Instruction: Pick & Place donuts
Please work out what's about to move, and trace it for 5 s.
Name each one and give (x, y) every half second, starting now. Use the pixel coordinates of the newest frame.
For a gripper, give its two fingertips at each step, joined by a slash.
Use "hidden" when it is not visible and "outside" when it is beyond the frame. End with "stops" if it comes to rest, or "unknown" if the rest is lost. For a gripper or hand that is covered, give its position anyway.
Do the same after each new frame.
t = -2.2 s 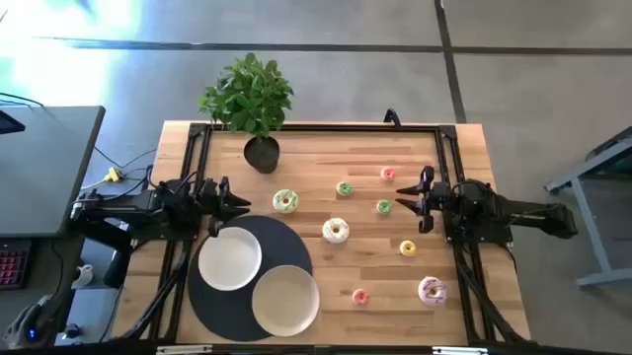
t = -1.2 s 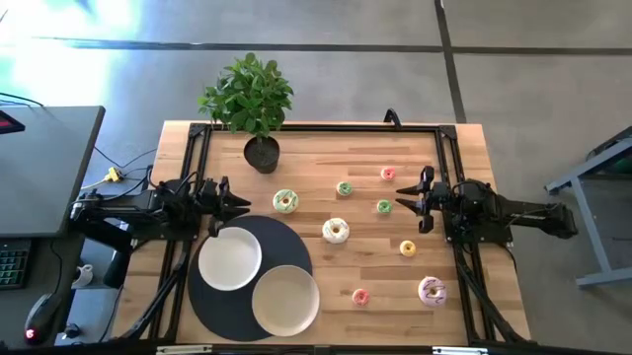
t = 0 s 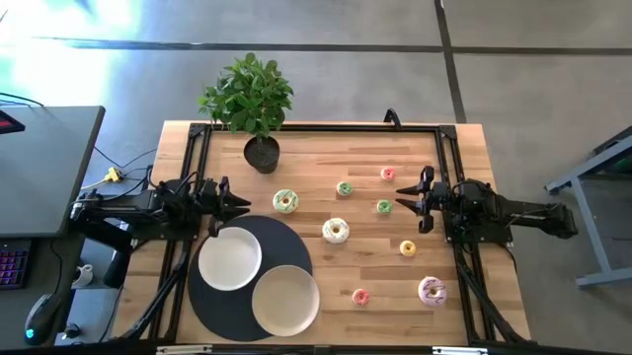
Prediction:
robot's left gripper: (251, 205)/(250, 211) (251, 205)/(250, 211) (249, 193)/(249, 198) (246, 185)/(246, 191) (250, 186)/(250, 192) (257, 183)/(257, 189) (269, 189)/(271, 199) (292, 198)/(294, 207) (285, 198)/(289, 207) (285, 202)/(287, 206) (271, 225)/(271, 225)
robot's right gripper: (396, 199)/(396, 192) (396, 199)/(396, 192) (396, 199)/(396, 192) (396, 199)/(396, 192) (402, 202)/(401, 194) (404, 189)/(404, 181) (409, 180)/(410, 173) (392, 182)/(392, 176) (385, 184)/(385, 177) stops

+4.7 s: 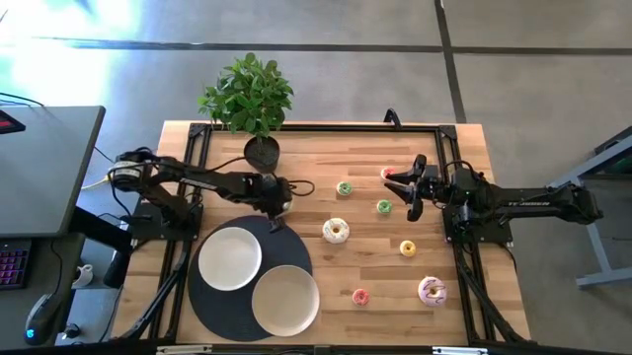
large green-striped donut: (281, 202) hidden hidden hidden (228, 239) stops
robot's left gripper: (283, 209)/(283, 210) (257, 244)/(257, 244) (240, 250)/(240, 250) (230, 239)/(236, 246) (239, 239)/(245, 247) (298, 235)/(301, 245) (333, 229)/(333, 239) (341, 237)/(340, 244) (339, 237)/(339, 240) (337, 232)/(337, 240) (333, 236)/(333, 243)
robot's right gripper: (385, 183)/(386, 177) (384, 187)/(385, 180) (384, 186)/(385, 180) (384, 185)/(385, 179) (384, 186)/(385, 180) (378, 192)/(378, 186) (373, 195)/(375, 189) stops

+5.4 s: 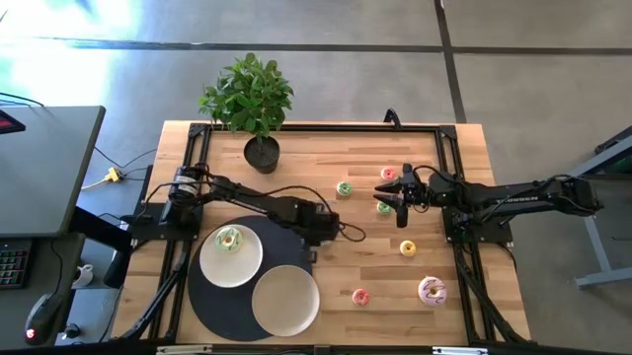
robot's left gripper: (319, 239)/(319, 240) (275, 239)/(275, 239) (257, 257)/(257, 257) (247, 250)/(247, 250) (249, 247)/(251, 251) (251, 250)/(254, 260) (259, 244)/(263, 254) (263, 241)/(268, 251) (268, 250)/(271, 261) stops
robot's right gripper: (373, 195)/(374, 189) (373, 196)/(374, 190) (373, 196)/(374, 190) (372, 195)/(373, 189) (371, 195)/(372, 189) (371, 195)/(372, 189) (368, 202)/(368, 194) (405, 254)/(406, 247) (446, 278)/(450, 272) (433, 284)/(437, 279) (431, 282)/(433, 279)

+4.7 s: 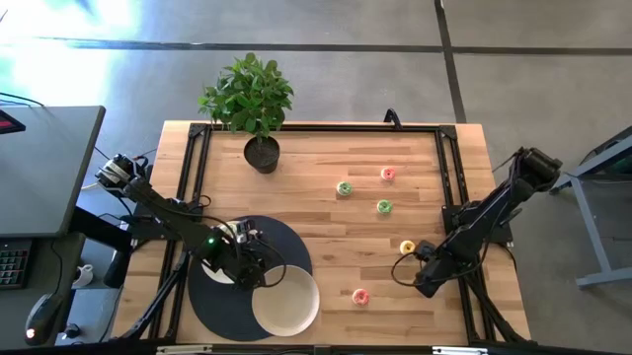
large lilac donut with orange underside: hidden hidden (367, 244) (347, 208) (338, 203) (333, 196) (334, 197) (333, 201) (320, 207) (279, 234) (238, 261)
robot's left gripper: (270, 247)/(272, 257) (272, 249)/(274, 260) (276, 240)/(279, 251) (301, 222)/(306, 232) (316, 206)/(321, 215) (323, 198)/(327, 207) (330, 199)/(334, 208) (330, 207)/(331, 208) (320, 208)/(320, 208) (281, 230)/(281, 230) (221, 265)/(221, 265)
robot's right gripper: (431, 276)/(435, 271) (429, 280)/(429, 279) (371, 235)/(371, 234) (352, 202)/(353, 201) (342, 197)/(343, 196) (336, 193)/(337, 192) (336, 193)/(337, 192) (335, 201)/(336, 198) (334, 210)/(337, 202) (333, 207)/(337, 200) (332, 203)/(336, 196)

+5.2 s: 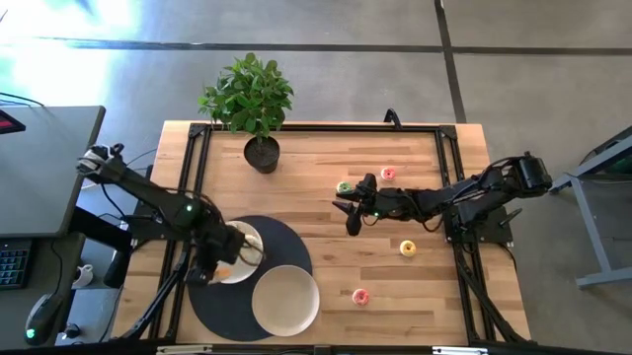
large green-striped donut: hidden (228, 235) (229, 234) (230, 233) (230, 233) (234, 226) (241, 216) (246, 207) (246, 207) (246, 206) hidden
large white sprinkled donut: (247, 248) (247, 248) (248, 246) (249, 245) (249, 245) (251, 240) (254, 232) (257, 226) (256, 226) hidden (256, 226)
large lilac donut with orange underside: (221, 271) (224, 266) (226, 263) (228, 264) (227, 263) hidden hidden hidden hidden hidden (230, 233)
white plate: (232, 252) (232, 252) (232, 252) (232, 250) (233, 250) (236, 243) (240, 232) (243, 224) stops
robot's left gripper: (213, 277)/(212, 278) (214, 279)/(214, 279) (224, 267)/(224, 269) (222, 274)/(222, 275) (229, 270)/(229, 272) (223, 260)/(223, 266) (210, 245)/(211, 256) (219, 228)/(221, 239) (237, 221)/(239, 232) (273, 220)/(277, 230) (297, 204)/(302, 213)

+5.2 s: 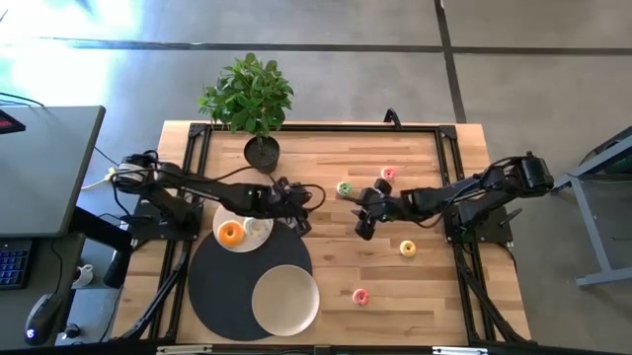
robot's left gripper: (307, 201)/(312, 210) (307, 198)/(312, 207) (307, 198)/(312, 207) (306, 199)/(311, 207) (297, 187)/(303, 196) (295, 187)/(300, 196) stops
robot's right gripper: (351, 211)/(355, 204) (378, 209)/(382, 202) (380, 214)/(384, 208) (366, 218)/(367, 217) (330, 262)/(330, 261) (305, 294)/(304, 291) (301, 287)/(299, 280) (328, 284)/(326, 276) (363, 299)/(362, 290) (361, 296)/(360, 287) (360, 295)/(360, 291)

